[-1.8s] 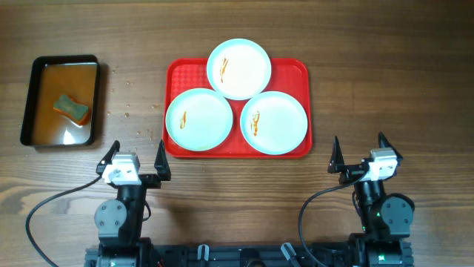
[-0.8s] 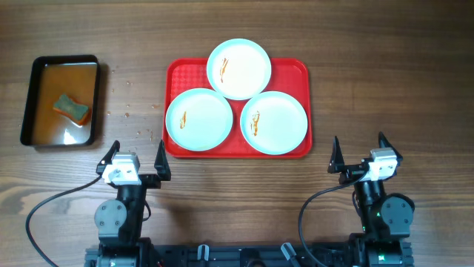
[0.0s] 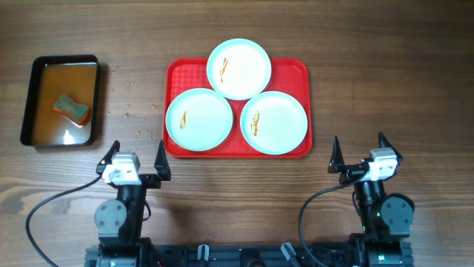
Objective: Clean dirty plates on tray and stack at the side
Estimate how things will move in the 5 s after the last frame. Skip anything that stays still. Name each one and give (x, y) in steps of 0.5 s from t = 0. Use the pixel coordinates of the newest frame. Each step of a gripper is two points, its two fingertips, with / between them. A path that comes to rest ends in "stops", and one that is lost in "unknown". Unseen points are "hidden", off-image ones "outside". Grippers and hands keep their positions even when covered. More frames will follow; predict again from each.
robot's left gripper: (119, 141)/(160, 141) (119, 141)/(160, 141) (119, 141)/(160, 141) (119, 141)/(160, 141) (119, 141)/(160, 141) (119, 141)/(160, 141) (142, 133)/(179, 145) (128, 123)/(166, 127) (58, 75)/(87, 44) (66, 111)/(87, 84) (82, 109)/(82, 109)

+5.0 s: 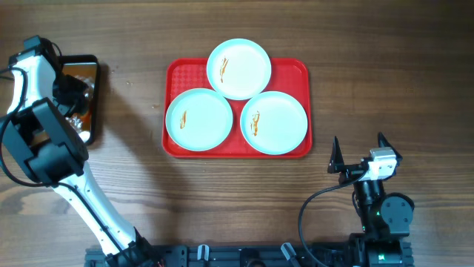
orange and green sponge: (75, 111) (75, 111) (74, 112) (75, 111) (77, 109) (78, 108) (80, 107) (82, 106) (85, 105) (81, 90) (67, 74)
black pan of brown water: (61, 100) (61, 100) (61, 100) (64, 100) (68, 100) stops
robot's left gripper: (82, 109)/(82, 109) (58, 117)/(70, 97) (59, 124)/(76, 96) (93, 119)/(104, 99) (80, 121)/(93, 93) (70, 109)/(75, 100) (92, 108)/(94, 105) (70, 119)/(82, 96) (84, 106)/(87, 100) (58, 73)/(58, 73) (70, 62)/(70, 62)

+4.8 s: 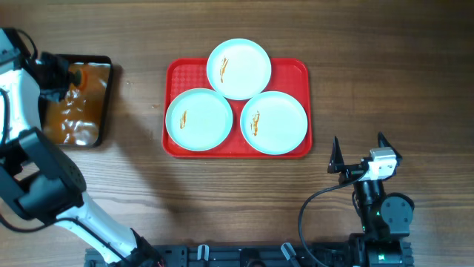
orange and green sponge: (74, 77) (57, 68) (46, 73) (46, 59) (84, 100) (80, 99) (80, 102) (82, 84) (120, 75) (179, 95) (192, 111)
robot's left gripper: (73, 75)/(73, 75) (61, 67)/(61, 67) (50, 73)/(50, 73) (58, 73)/(58, 73) (68, 86)/(68, 86) (64, 81)/(64, 81) (68, 91)/(68, 91) (90, 99)/(90, 99) (77, 53)/(77, 53) (189, 98)/(189, 98) (194, 108)/(194, 108)
robot's right gripper: (335, 137)/(377, 133) (335, 137)/(376, 133) (335, 137)/(376, 133) (335, 137)/(376, 133) (335, 137)/(376, 133) (335, 137)/(376, 133) (335, 137)/(376, 133) (331, 136)/(372, 128) (309, 128)/(340, 108) (254, 114)/(277, 115) (242, 108)/(259, 104)

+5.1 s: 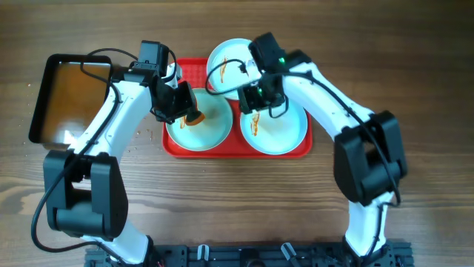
orange and green sponge: (192, 113) (192, 113) (197, 114) (202, 116) (203, 119) (204, 123) (204, 125) (206, 125) (209, 125) (196, 129) (199, 134)
pale blue plate: (274, 123) (261, 111) (268, 125) (274, 139) stops
robot's left gripper: (194, 108)/(194, 108) (194, 108)/(194, 108) (194, 108)/(194, 108) (203, 110)/(203, 110) (195, 121)/(218, 113) (201, 114)/(208, 112) (201, 115)/(211, 112) (205, 118)/(206, 118) (206, 120)/(206, 120) (170, 115)/(170, 115) (200, 127)/(201, 127)
robot's right gripper: (240, 108)/(256, 104) (228, 113)/(243, 108) (227, 111)/(239, 107) (232, 114)/(233, 113) stops

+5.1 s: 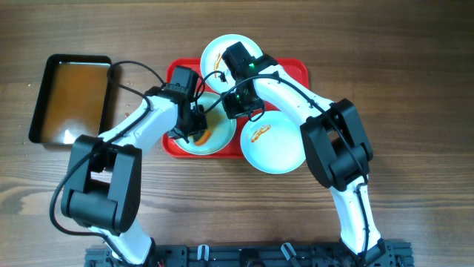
orange and green sponge: (200, 135) (141, 123) (72, 103) (74, 112) (74, 113) (75, 112) (77, 112) (79, 113) (112, 102) (177, 80) (195, 100)
pale blue plate: (203, 123) (202, 113) (202, 95) (223, 85) (271, 58) (338, 55) (346, 74) (352, 88) stops
pale blue plate: (233, 65) (233, 65) (233, 65) (233, 65) (233, 65) (233, 65) (233, 65) (231, 70) (219, 93) (204, 107) (206, 104)
robot's left gripper: (196, 128)/(196, 128) (149, 87)/(149, 87) (61, 97)/(61, 97) (61, 111)/(61, 111) (64, 109)/(64, 109) (67, 107)/(67, 107) (69, 106)/(69, 106) (70, 108)/(70, 108) (94, 95)/(94, 95) (177, 81)/(177, 81) (208, 96)/(208, 96)
robot's right gripper: (233, 115)/(234, 115) (234, 113)/(234, 113) (232, 82)/(233, 82) (205, 72)/(205, 72) (231, 75)/(231, 75) (389, 87)/(390, 88) (274, 69)/(294, 71) (254, 69)/(267, 70) (256, 96)/(256, 96) (236, 102)/(236, 102) (237, 105)/(237, 105)

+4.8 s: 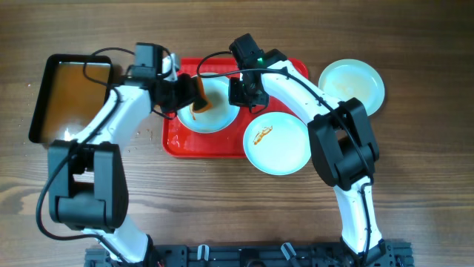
orange and green sponge: (199, 96) (190, 106) (199, 109) (188, 116) (105, 94) (65, 106) stops
pale blue plate: (207, 103) (204, 104) (203, 105) (204, 105) (213, 91) (224, 89) (224, 89) (226, 85) (207, 65) (287, 53) (331, 78)
robot's left gripper: (198, 94)/(198, 94) (199, 106)/(199, 106) (194, 94)/(194, 94) (179, 110)/(179, 110) (96, 88)/(96, 88) (59, 104)/(59, 103) stops
robot's right gripper: (239, 103)/(239, 103) (235, 106)/(235, 106) (236, 106)/(236, 106) (236, 106)/(237, 106) (241, 76)/(241, 76) (220, 57)/(230, 49) (246, 77)/(268, 76) (254, 72)/(255, 72) (221, 49)/(221, 49) (326, 57)/(326, 57) (376, 97)/(383, 101)

